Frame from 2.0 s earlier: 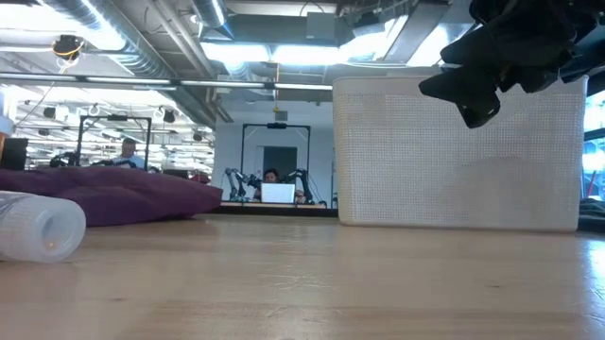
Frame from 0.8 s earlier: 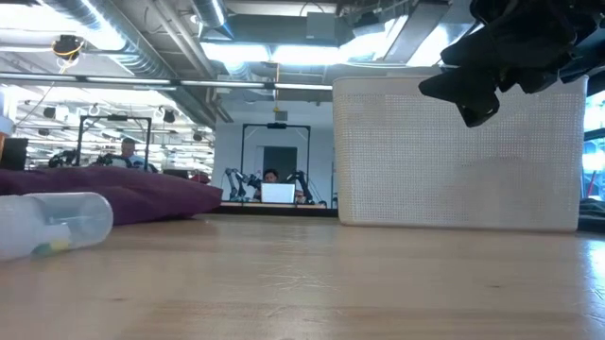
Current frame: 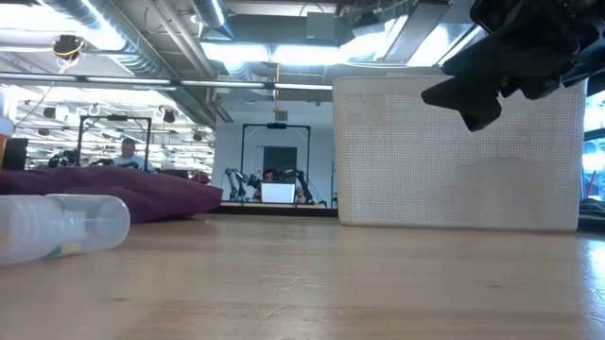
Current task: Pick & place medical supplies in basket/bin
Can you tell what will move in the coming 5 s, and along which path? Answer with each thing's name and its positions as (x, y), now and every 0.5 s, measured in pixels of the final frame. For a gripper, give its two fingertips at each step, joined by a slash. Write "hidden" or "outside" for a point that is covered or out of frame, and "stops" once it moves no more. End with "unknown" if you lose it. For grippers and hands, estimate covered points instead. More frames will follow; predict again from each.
clear plastic pill bottle: (57, 228) (59, 228) (57, 228) (42, 228) (20, 233) (6, 233) hidden hidden hidden hidden hidden
amber pill bottle: (2, 144) hidden (87, 62) (208, 25) (292, 3) (306, 9) (321, 16) (331, 16) (334, 14) (339, 12) (354, 4)
robot's left gripper: outside outside (28, 189)/outside outside outside (344, 15)/outside (350, 29)/outside (364, 23)/outside (363, 26)/(353, 0) (363, 30)/(350, 0) (318, 79)/(302, 56)
robot's right gripper: (441, 83)/(421, 109) (441, 83)/(421, 109) outside/(397, 34) outside outside outside outside outside outside outside outside

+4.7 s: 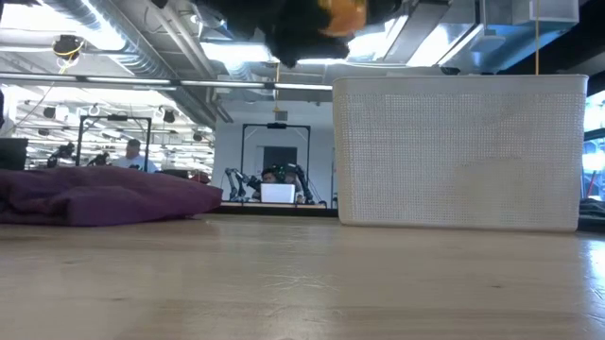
amber pill bottle: (342, 11) (373, 2) (434, 8) hidden hidden hidden hidden hidden hidden hidden hidden
robot's left gripper: (349, 53)/(333, 25) (311, 81)/(294, 59) (299, 107)/(287, 104) (283, 121)/(273, 115) (277, 125)/(266, 121) (276, 133)/(268, 129) (276, 132)/(267, 130) (277, 132)/(267, 131) (265, 145)/(255, 145) (262, 149)/(259, 154) (268, 167)/(265, 164)
robot's right gripper: outside outside outside/(434, 8) (423, 60)/(433, 63) (397, 92)/(405, 97) (408, 140)/(417, 145) (403, 143)/(412, 148) (392, 155)/(402, 158) (400, 157)/(412, 159) (403, 161)/(415, 163) (408, 175)/(420, 177)

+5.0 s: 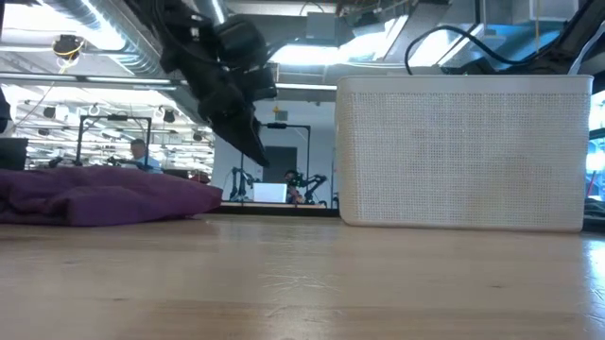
clear plastic pill bottle: hidden hidden hidden hidden hidden hidden hidden (5, 241) (30, 240) (56, 238) (62, 240)
robot's left gripper: (268, 167)/(265, 164) (273, 171)/(269, 168) (274, 150)/(269, 145) (258, 95)/(244, 83) (194, 100)/(171, 81) (69, 135)/(14, 113) outside outside outside outside outside
robot's right gripper: (408, 175)/(420, 177) (407, 175)/(422, 178) (398, 146)/(415, 149) (385, 49)/(391, 63) (379, 6)/(364, 30) (337, 20)/(319, 55) (235, 62)/(232, 95) (162, 184)/(189, 189) (108, 253)/(165, 245) (125, 277)/(176, 255) (129, 294)/(166, 248)

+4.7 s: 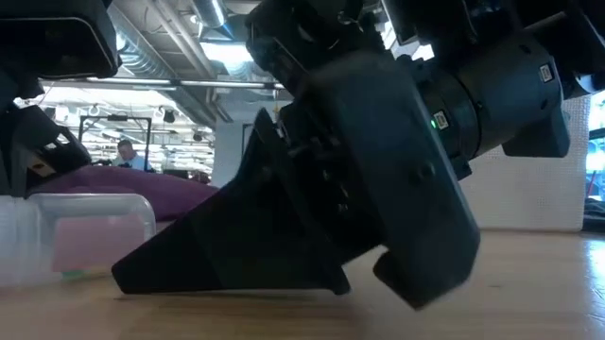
clear plastic pill bottle: (66, 238) (59, 241) (52, 244) (82, 242) (151, 235) (149, 232) (178, 175) hidden (430, 59) hidden hidden
robot's left gripper: outside outside outside outside (86, 249)/(86, 249) (76, 242)/(75, 241) (47, 144)/(46, 143) (199, 11)/(199, 11) (231, 81)/(231, 81) (239, 113)/(239, 113) (230, 130)/(230, 130)
robot's right gripper: (127, 289)/(171, 252) (129, 294)/(167, 253) (129, 293)/(171, 260) (127, 294)/(170, 261) (120, 285)/(173, 268) (130, 277)/(177, 267) (165, 275)/(183, 266) (308, 19)/(305, 32) (417, 51)/(422, 56) (435, 99)/(431, 103) (434, 118)/(425, 119)

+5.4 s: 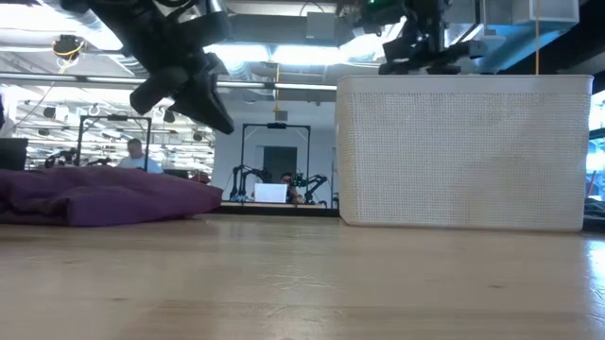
robot's left gripper: (233, 132)/(232, 133) (236, 136)/(236, 136) (235, 139)/(235, 139) (235, 138)/(235, 139) (235, 138)/(235, 139) (243, 123)/(243, 123) (217, 97)/(217, 97) (189, 78)/(189, 78) (181, 73)/(181, 73) (181, 75)/(181, 75) (179, 82)/(179, 82)
robot's right gripper: (435, 117)/(422, 117) (431, 137)/(415, 140) (438, 177)/(421, 179) (448, 193)/(431, 194) (449, 191)/(422, 191) (411, 108)/(399, 117) outside/(420, 22) outside/(472, 15) outside (592, 42)/(522, 76) (519, 76)/(482, 93)

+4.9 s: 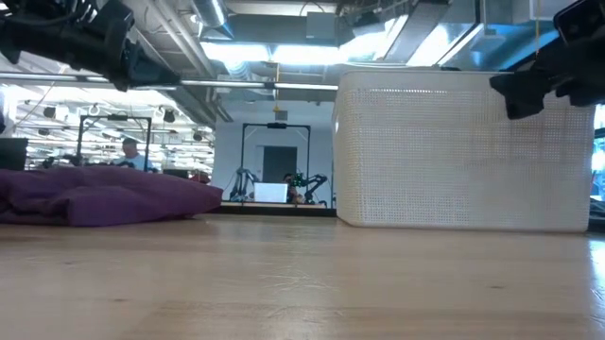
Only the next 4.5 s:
robot's left gripper: (180, 79)/(180, 79) (177, 86)/(177, 86) (163, 61)/(164, 60) (167, 89)/(167, 89) (168, 104)/(168, 104) stops
robot's right gripper: (534, 70)/(490, 90) (499, 83)/(474, 98) (514, 68)/(484, 85) stops

